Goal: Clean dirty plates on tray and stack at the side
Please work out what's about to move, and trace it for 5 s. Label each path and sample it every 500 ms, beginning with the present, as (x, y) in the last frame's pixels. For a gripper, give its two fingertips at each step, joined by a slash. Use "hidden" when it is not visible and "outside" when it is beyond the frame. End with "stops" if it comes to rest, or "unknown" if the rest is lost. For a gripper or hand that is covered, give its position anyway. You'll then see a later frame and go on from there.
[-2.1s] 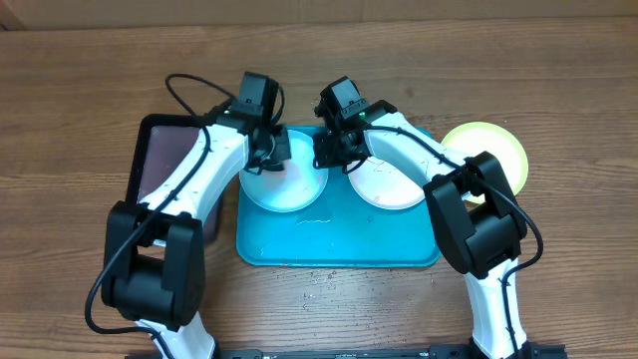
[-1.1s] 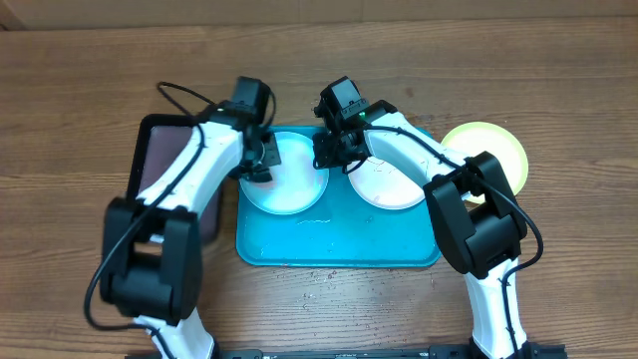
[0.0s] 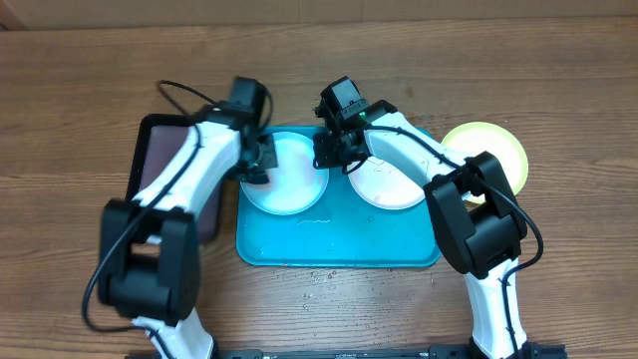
light blue plate: (284, 173) (284, 173) (284, 173) (284, 173) (284, 173) (284, 173) (284, 173) (284, 173) (286, 173) (293, 169) (293, 153)
pink and green sponge: (256, 179) (203, 179) (186, 196) (186, 201) (186, 202) (186, 197) (187, 195) (186, 187) stops
robot's left gripper: (256, 164)/(256, 164) (201, 159)/(201, 159) (176, 185)/(196, 181) (170, 197)/(207, 189) (191, 195)/(191, 195) (161, 179)/(204, 170) (185, 176)/(195, 173) (166, 166)/(204, 157) (177, 188)/(220, 174) stops
robot's right gripper: (323, 160)/(324, 160) (323, 160)/(324, 160) (323, 160)/(324, 160) (323, 160)/(324, 160) (323, 161)/(324, 161) (323, 161)/(324, 161) (323, 161)/(324, 161) (323, 162)/(324, 161) (324, 165)/(324, 165) (337, 149)/(337, 149) (335, 137)/(335, 137)

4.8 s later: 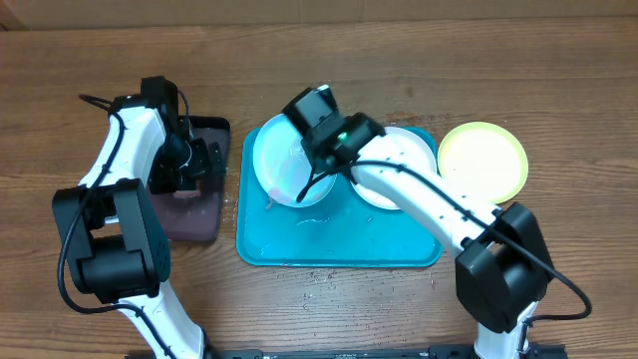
light blue plate: (295, 161) (294, 142) (304, 128) (312, 122) (339, 113) (366, 104) (408, 120) (453, 142) (488, 161) (487, 167) (486, 173)
robot's right gripper: (336, 141)/(336, 141) (331, 132)/(331, 132) (338, 122)/(338, 122) (338, 119)/(338, 119) (336, 118)/(336, 118) (403, 116)/(403, 116) (490, 145)/(490, 145) (516, 182)/(516, 182) (512, 192)/(526, 208) (489, 183)/(508, 199) (426, 182)/(446, 192)

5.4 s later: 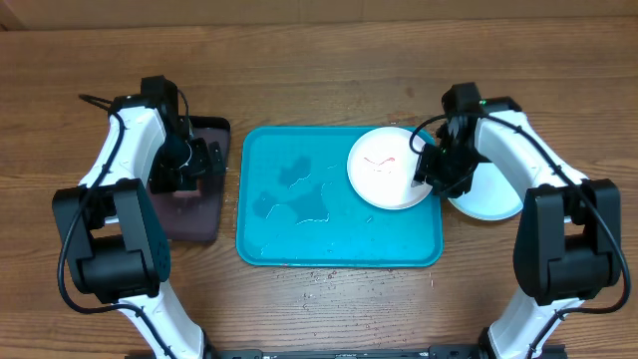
white plate: (392, 168) (367, 170) (345, 173) (326, 175) (314, 178) stops
pink and green sponge: (185, 185) (185, 185) (186, 185) (187, 185) (191, 184) (192, 187) (191, 189) (185, 177) (173, 160) (171, 162) (179, 162)
robot's left gripper: (178, 188)/(221, 173) (178, 188)/(221, 173) (178, 188)/(221, 173) (172, 181)/(216, 168) (183, 176)/(205, 169) (191, 178)/(192, 178) (189, 179)/(192, 178) (182, 161)/(182, 161) (171, 156)/(171, 156) (170, 171)/(170, 171) (179, 165)/(179, 165)
robot's right gripper: (414, 187)/(433, 194) (417, 183)/(421, 184) (372, 173)/(372, 173) (358, 171)/(358, 171) (357, 179)/(357, 179) stops

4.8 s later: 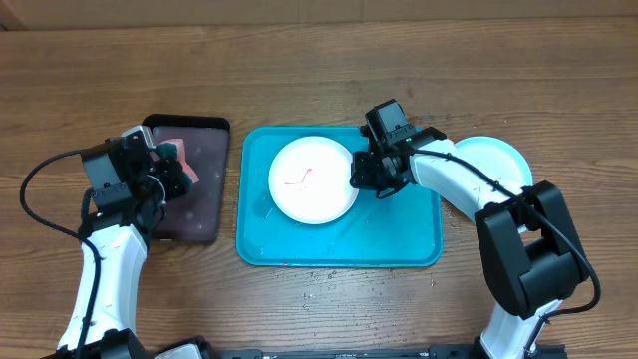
pink and green sponge: (178, 162) (179, 162) (179, 162) (179, 162) (180, 181) (219, 192) (266, 200) (301, 193) (301, 184) (290, 189) (302, 188)
robot's left gripper: (178, 165)/(178, 165) (179, 165)/(179, 165) (179, 165)/(179, 165) (179, 165)/(179, 165) (175, 184)/(175, 184) (277, 159)/(277, 159) (324, 182)/(324, 182) (288, 180)/(288, 180) (325, 176)/(325, 176) (280, 188)/(281, 188) (315, 170)/(315, 170)

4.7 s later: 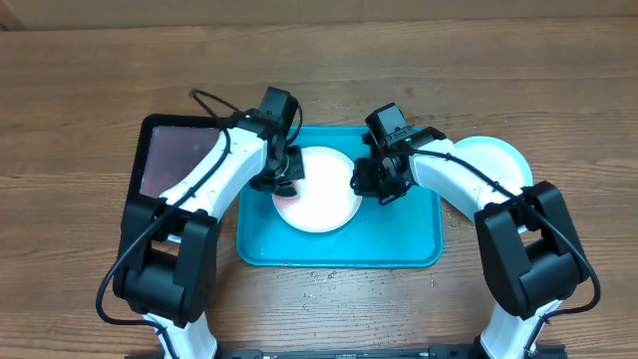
white plate: (317, 189) (317, 190) (317, 190) (328, 169) (337, 147) (340, 121) (347, 108) (350, 103) (395, 109) (445, 129) (480, 154)
pink and green sponge: (286, 191) (312, 185) (284, 192) (238, 185) (199, 180) (194, 190) stops
robot's left gripper: (289, 179)/(289, 179) (315, 173)/(316, 173) (285, 180)/(285, 180) (226, 160)/(227, 160) (195, 170)/(196, 170) (181, 179)/(196, 176) (172, 180)/(203, 174) stops
robot's right gripper: (360, 191)/(360, 191) (360, 191)/(360, 191) (360, 191)/(360, 191) (368, 185)/(368, 185) (385, 139)/(386, 139) (385, 117)/(385, 117) (391, 111)/(391, 111) (390, 110)/(391, 110) (434, 120)/(434, 120) (520, 154)/(520, 154) (522, 186)/(522, 186)

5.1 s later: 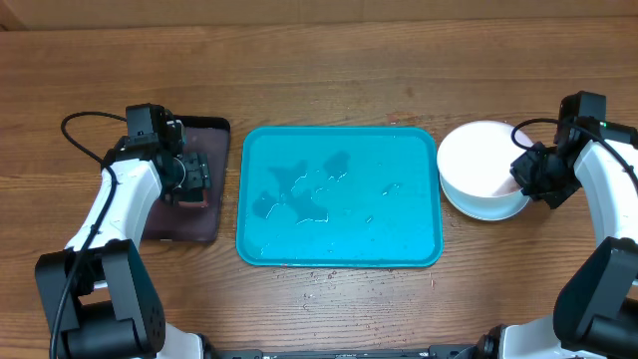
white plate: (486, 160) (486, 168) (485, 173) stops
teal tray: (339, 196) (339, 196) (339, 196) (339, 196) (339, 196) (339, 196) (336, 196) (322, 195) (314, 194) stops
robot's right gripper: (519, 187)/(523, 191) (487, 189)/(491, 192) (456, 189)/(456, 189) (452, 178)/(452, 178) (454, 187)/(454, 187) (453, 206)/(453, 206) (443, 205)/(443, 205) (418, 195)/(418, 195) (412, 186)/(412, 186) (408, 175)/(418, 176) (402, 151)/(447, 150)

